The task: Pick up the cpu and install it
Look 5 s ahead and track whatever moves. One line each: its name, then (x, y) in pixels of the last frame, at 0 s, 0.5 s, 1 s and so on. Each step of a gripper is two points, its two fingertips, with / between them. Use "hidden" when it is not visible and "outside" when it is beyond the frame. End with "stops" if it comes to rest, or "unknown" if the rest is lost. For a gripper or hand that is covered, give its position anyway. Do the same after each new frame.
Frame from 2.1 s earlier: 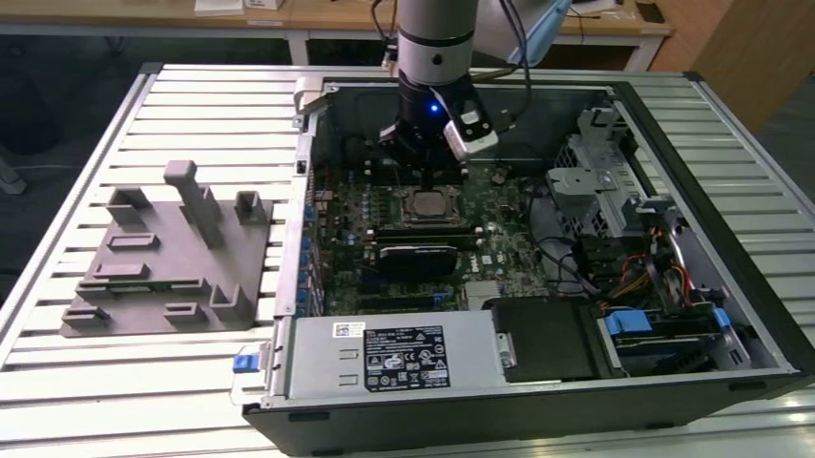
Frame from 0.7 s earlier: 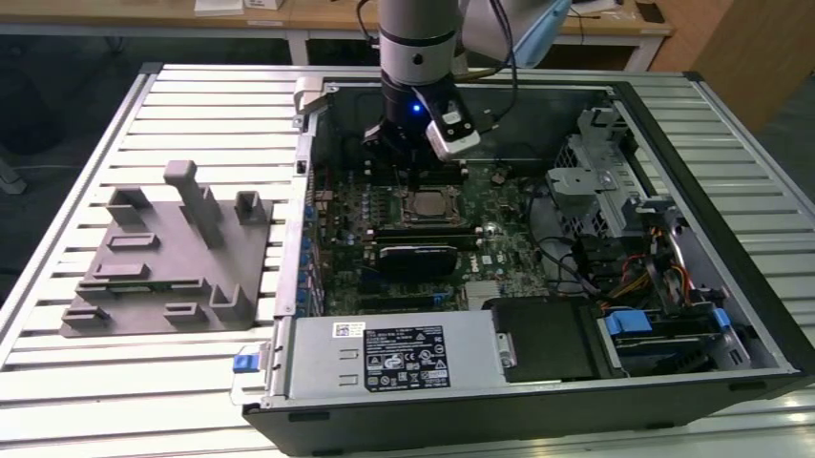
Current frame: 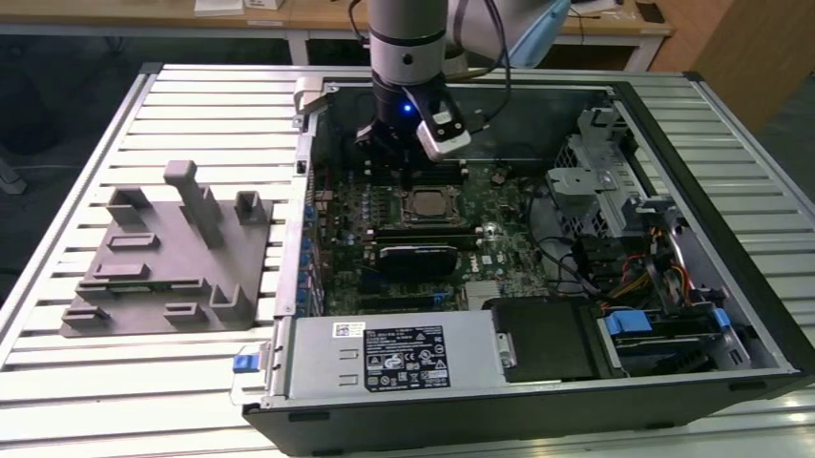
gripper: (408, 194)/(408, 194) (404, 194)/(403, 194) (399, 194)/(399, 194) (396, 193)/(396, 193) (393, 190)/(393, 190) (392, 186)/(391, 186) (391, 182)/(390, 182) (389, 179)/(389, 179) (388, 176)/(388, 176) stops

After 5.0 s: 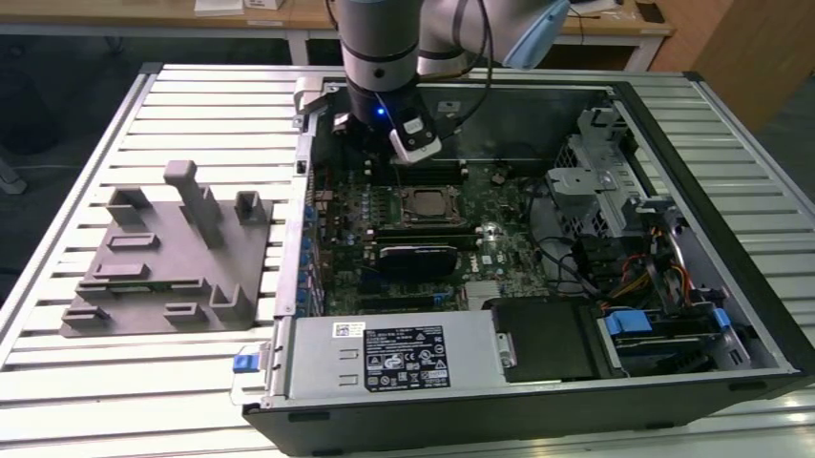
metal CPU socket lever: (396, 170) (400, 170) (407, 169) (416, 170) (425, 178) stops
gripper: (387, 171)/(387, 171) (389, 169)/(388, 169) (396, 169)/(395, 169) (405, 169)/(405, 169) (414, 169)/(413, 169) (418, 169)/(418, 169) (419, 169)/(419, 169) (424, 172)/(423, 172) (425, 174)/(425, 174) stops

